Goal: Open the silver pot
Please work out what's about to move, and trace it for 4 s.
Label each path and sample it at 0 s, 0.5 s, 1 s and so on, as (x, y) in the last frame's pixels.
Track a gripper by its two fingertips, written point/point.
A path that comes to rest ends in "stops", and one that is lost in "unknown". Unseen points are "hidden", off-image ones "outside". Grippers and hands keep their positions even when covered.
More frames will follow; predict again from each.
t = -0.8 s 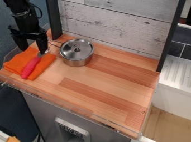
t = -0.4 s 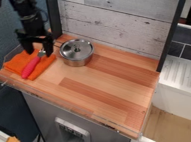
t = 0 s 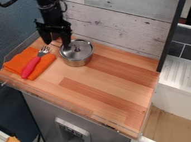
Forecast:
silver pot lid: (77, 49) (77, 49) (79, 49) (86, 48) (93, 47) (94, 47) (92, 48) (73, 61) (54, 73)
black robot gripper: (48, 44)/(67, 47) (61, 49)/(77, 50) (72, 51)/(85, 52) (81, 50)/(90, 50) (90, 48)/(95, 49) (90, 47)/(95, 48) (88, 48)/(93, 49) (69, 62)/(75, 62) (51, 75)/(56, 75)

